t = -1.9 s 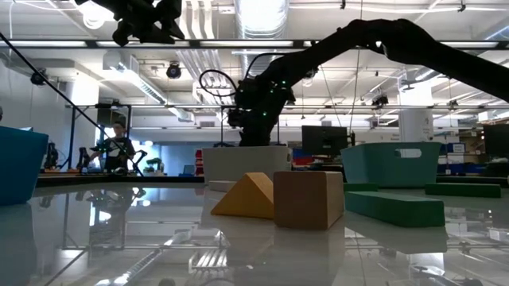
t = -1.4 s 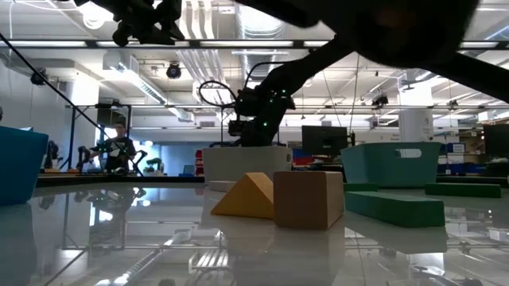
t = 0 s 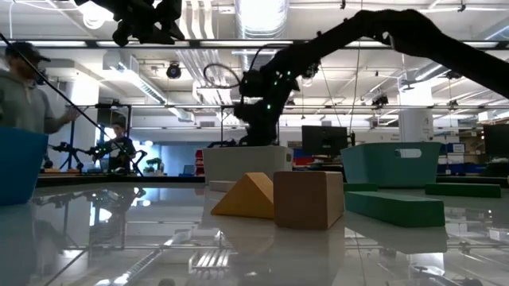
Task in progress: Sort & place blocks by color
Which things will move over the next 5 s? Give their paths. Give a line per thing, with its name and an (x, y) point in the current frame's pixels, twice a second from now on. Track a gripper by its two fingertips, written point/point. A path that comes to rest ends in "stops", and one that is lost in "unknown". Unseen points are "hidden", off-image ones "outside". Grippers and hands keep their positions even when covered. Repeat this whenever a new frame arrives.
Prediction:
yellow rectangular block: hidden hidden (243, 33) (242, 28) (240, 17) (240, 12) hidden hidden hidden hidden hidden
robot's left gripper: (173, 41)/(182, 38) (196, 29)/(201, 22) (223, 21)/(225, 12) (228, 24)/(230, 15) (235, 16)/(236, 8) (240, 4)/(240, 1) (231, 15)/(231, 11) (145, 28)/(146, 22) outside outside (66, 48)/(66, 25)
robot's right gripper: (247, 156)/(249, 157) (248, 62)/(248, 72) (247, 31)/(245, 43) (245, 20)/(243, 32) (243, 9)/(242, 22) (244, 4)/(242, 18) (249, 14)/(247, 34) (251, 42)/(250, 61) (250, 47)/(249, 65) (251, 49)/(251, 67) (278, 56)/(277, 75)

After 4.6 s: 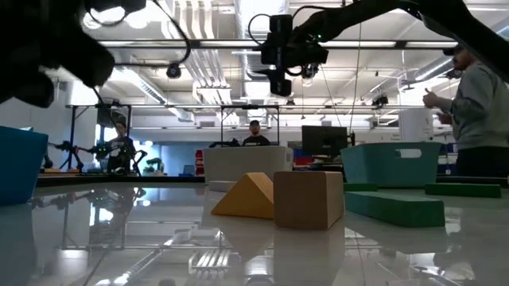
robot's left gripper: outside (107, 46)/(109, 26) (180, 38)/(181, 24) (201, 24)/(196, 14) outside (184, 1)/outside (162, 8)/outside (163, 14)/(156, 6) (165, 17)/(158, 9) stops
robot's right gripper: (254, 50)/(254, 69) (280, 55)/(279, 74) (296, 15)/(290, 34) (317, 54)/(318, 64) (297, 55)/(295, 66) (284, 50)/(285, 61) (262, 67)/(265, 77) (300, 109)/(303, 113) (327, 141)/(329, 142) (318, 139)/(319, 140) (303, 130)/(305, 132)

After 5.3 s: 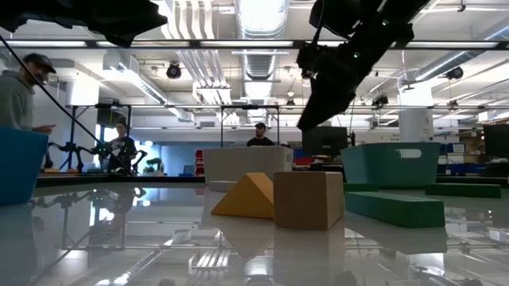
plain wooden block: hidden hidden hidden hidden hidden (297, 149) (277, 112) (256, 75) (255, 104) (254, 132) hidden
robot's left gripper: (165, 19)/(159, 11) (167, 18)/(162, 9) (168, 19)/(163, 10) (168, 21)/(164, 13) (169, 22)/(164, 14) (169, 19)/(164, 10) (169, 12)/(165, 5) (169, 2)/outside stops
robot's right gripper: (298, 127)/(301, 129) (277, 115)/(280, 118) (310, 166)/(309, 164) (298, 165)/(299, 162) (296, 189)/(296, 186) (292, 157)/(292, 156) (261, 101)/(262, 101) (250, 80)/(251, 80) (252, 124)/(253, 124) (253, 141)/(254, 141) (248, 165)/(248, 165)

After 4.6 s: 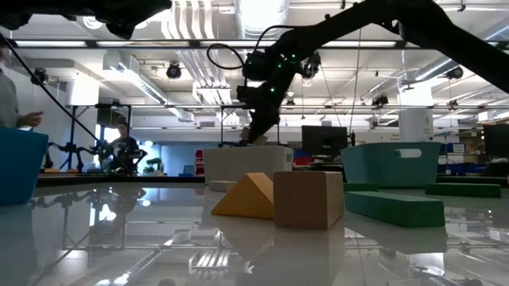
flat green block: (357, 188) (357, 188) (357, 188) (357, 188) (357, 188) (357, 188) (357, 188) (357, 188) (356, 188) (355, 153) (355, 126)
robot's left gripper: (169, 4)/outside (169, 4)/outside (169, 4)/outside (169, 5)/outside (169, 5)/outside (169, 5)/outside (173, 11)/(169, 3) stops
robot's right gripper: (249, 141)/(250, 141) (248, 169)/(248, 169) (247, 168)/(249, 168) (259, 99)/(260, 101) (278, 59)/(278, 62) (337, 134)/(335, 135) (355, 164)/(347, 165) (353, 193)/(344, 191) (338, 189)/(335, 188) (331, 143)/(330, 143) (359, 140)/(358, 140)

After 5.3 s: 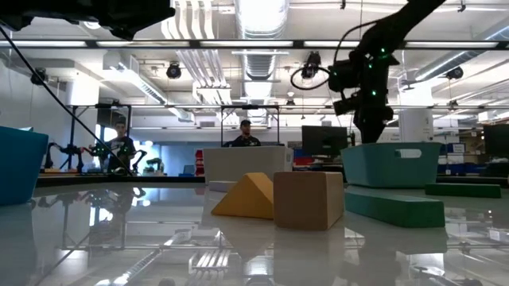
robot's left gripper: (173, 11)/(169, 4) (173, 11)/(169, 4) (173, 11)/(169, 4) (173, 11)/(169, 4) (173, 12)/(169, 7) (173, 13)/(169, 7) (173, 13)/(169, 8) (173, 14)/(169, 10) (170, 19)/(166, 15) stops
robot's right gripper: (364, 154)/(363, 153) (365, 165)/(364, 164) (360, 138)/(362, 138) (368, 88)/(372, 93) outside outside outside outside outside outside (507, 149)/outside

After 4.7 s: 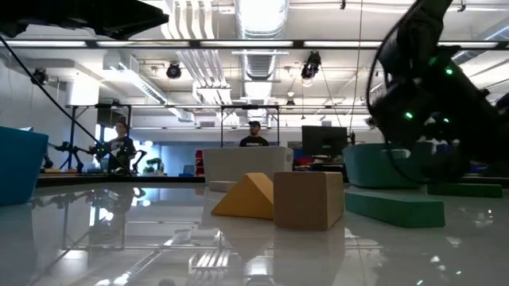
wooden cylinder: hidden (496, 184) (487, 184) (489, 184) (495, 180) (483, 172) (393, 159) (302, 146) (230, 135) hidden hidden
robot's left gripper: (167, 17)/(163, 14) (167, 17)/(163, 13) (167, 16)/(163, 12) (167, 16)/(163, 11) (167, 15)/(163, 11) (167, 11)/(163, 7) outside outside (164, 2)/outside (164, 4)/outside (165, 6)/(166, 0)
robot's right gripper: outside (492, 153)/(492, 153) (456, 147)/(470, 147) (475, 169)/(490, 166) (497, 193)/outside (500, 171)/(507, 168) (344, 86)/(351, 90) (245, 81)/(251, 83) (225, 133)/(231, 134) (222, 144)/(232, 145) (222, 134)/(236, 137)

